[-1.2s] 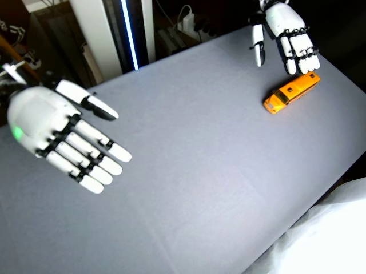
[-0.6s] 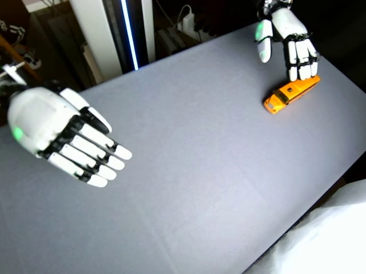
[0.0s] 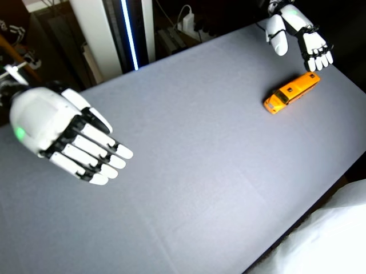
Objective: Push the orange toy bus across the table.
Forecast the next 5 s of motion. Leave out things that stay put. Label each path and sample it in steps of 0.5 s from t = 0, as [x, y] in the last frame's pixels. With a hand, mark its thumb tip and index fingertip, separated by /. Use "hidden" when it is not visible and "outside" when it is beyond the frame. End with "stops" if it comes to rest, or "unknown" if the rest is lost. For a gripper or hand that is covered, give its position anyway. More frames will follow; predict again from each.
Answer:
orange toy bus: [292, 92] [292, 92] [292, 92] [290, 94] [288, 95] [285, 97] [278, 101] [266, 105] [265, 105] stops
right robot hand: [282, 54]/[312, 70] [287, 56]/[317, 71] [282, 64]/[308, 81] [278, 67]/[303, 84] [275, 69]/[299, 86] [272, 70]/[296, 88] [267, 73]/[291, 93] [258, 74]/[281, 95] [262, 71]/[287, 91] [267, 68]/[293, 87] [274, 69]/[300, 87]

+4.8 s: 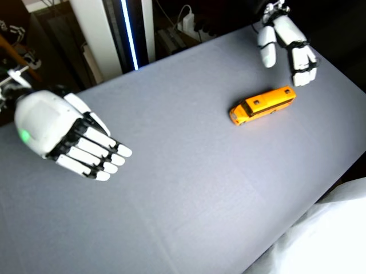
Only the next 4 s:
orange toy bus: [262, 106] [262, 106] [261, 106] [253, 109] [242, 114] [218, 122] [184, 133] [157, 142] [129, 151]
left robot hand: [109, 135]/[130, 154] [109, 136]/[130, 154] [109, 136]/[130, 154] [110, 136]/[131, 155] [110, 136]/[131, 154] [110, 136]/[131, 154] [109, 133]/[130, 152] [108, 119]/[129, 138] [107, 105]/[127, 124]
right robot hand: [269, 66]/[297, 85] [276, 72]/[301, 89] [268, 74]/[293, 92] [259, 74]/[283, 94] [249, 75]/[271, 98] [238, 77]/[259, 103] [234, 73]/[256, 100] [243, 62]/[270, 86] [252, 52]/[285, 73]

